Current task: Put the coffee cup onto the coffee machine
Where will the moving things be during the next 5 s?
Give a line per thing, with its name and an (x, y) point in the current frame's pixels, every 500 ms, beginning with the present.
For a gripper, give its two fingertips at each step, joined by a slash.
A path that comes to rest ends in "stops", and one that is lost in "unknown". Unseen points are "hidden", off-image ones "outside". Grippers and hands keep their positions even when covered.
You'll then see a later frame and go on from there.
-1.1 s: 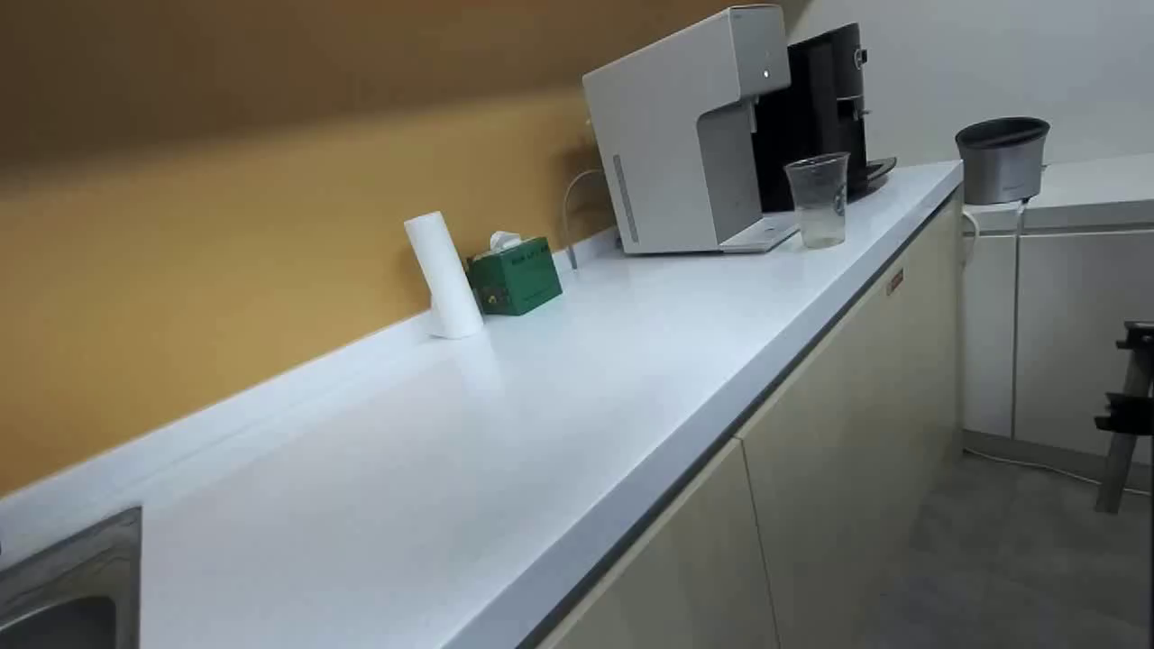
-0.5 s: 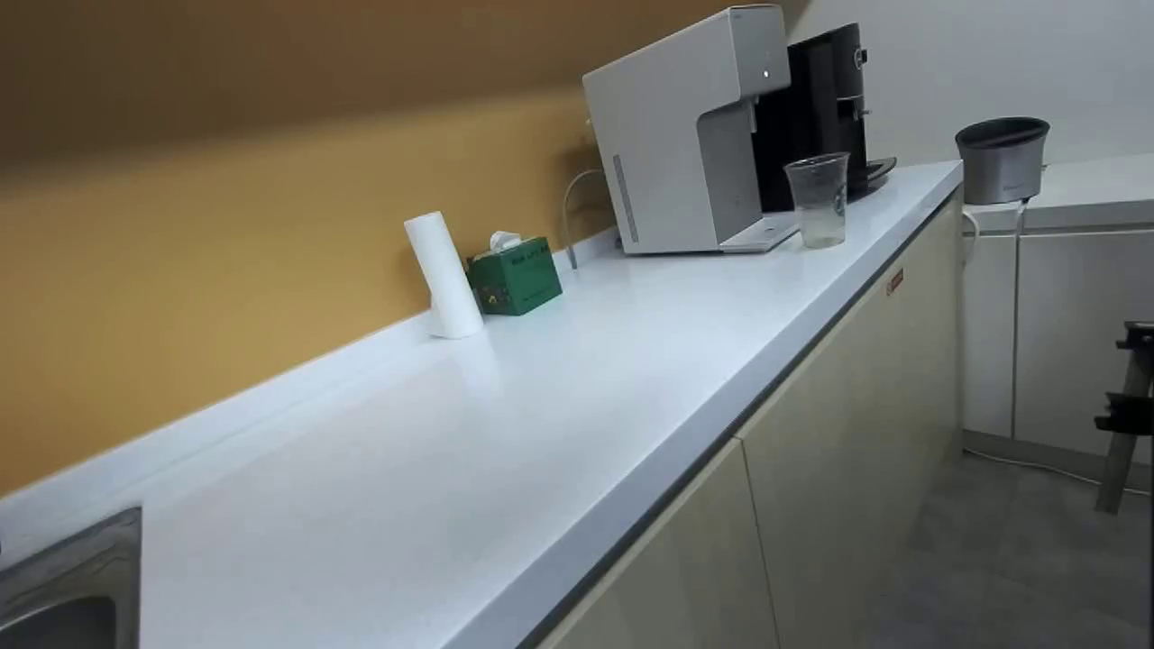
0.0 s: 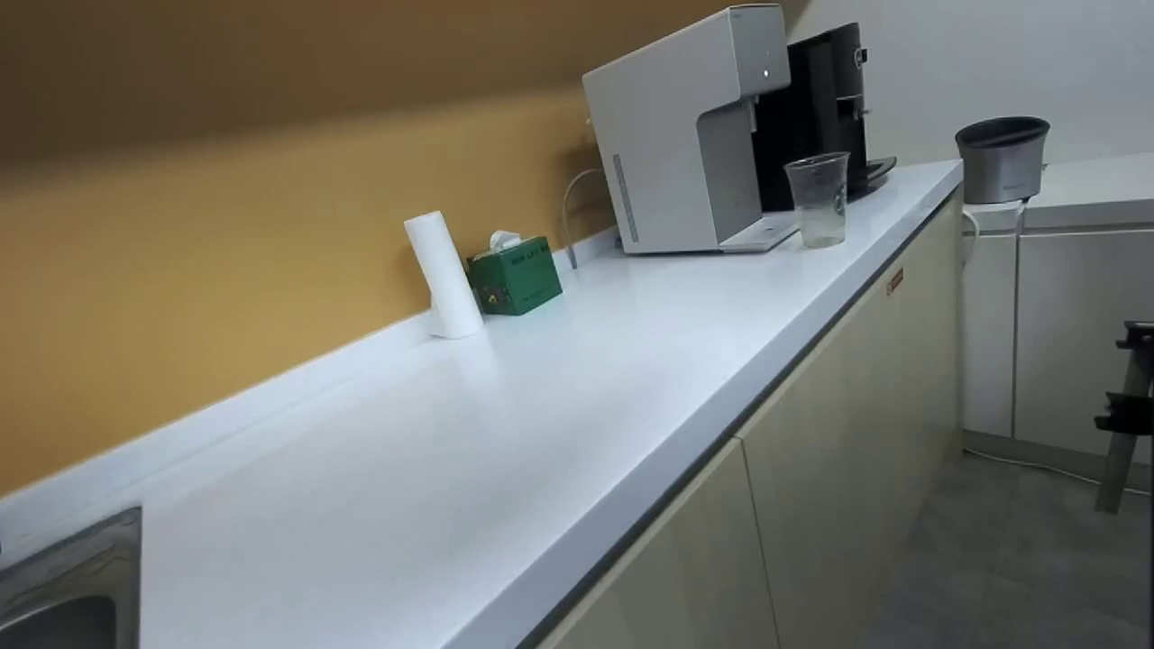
gripper: outside outside outside/(839, 6) (850, 3)/(820, 18) (816, 69)/(791, 88) (839, 102)/(816, 126) (835, 112)/(811, 137) (821, 142)/(798, 170) (825, 157)/(804, 180) (820, 166)/(812, 174) (812, 157)/(811, 159)

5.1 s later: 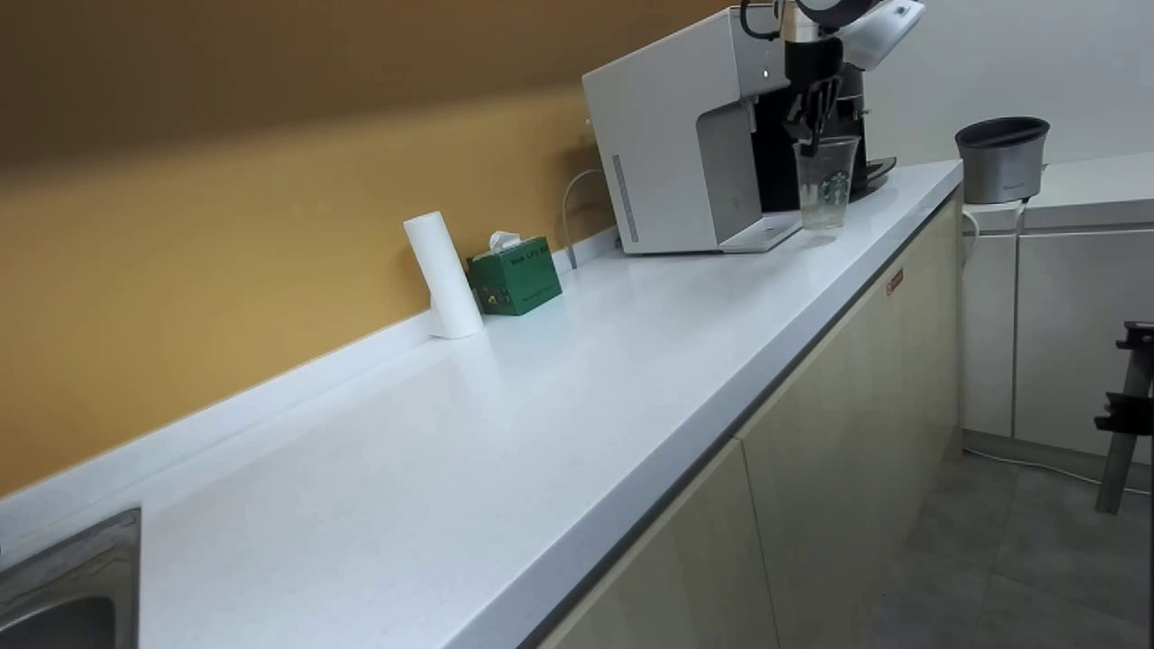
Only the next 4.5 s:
clear plastic cup: (824, 182) (812, 161) (797, 175) (785, 184) (777, 184) (772, 182) (765, 187) (758, 192) stops
gripper: (809, 150)/(808, 152) (793, 137)/(793, 138) (782, 148)/(781, 149) (774, 161)/(774, 163) (767, 160)/(767, 161) (763, 157)/(763, 159) (758, 160)/(758, 162) (756, 156)/(754, 169) (759, 145)/(754, 173) (765, 128)/(758, 158)

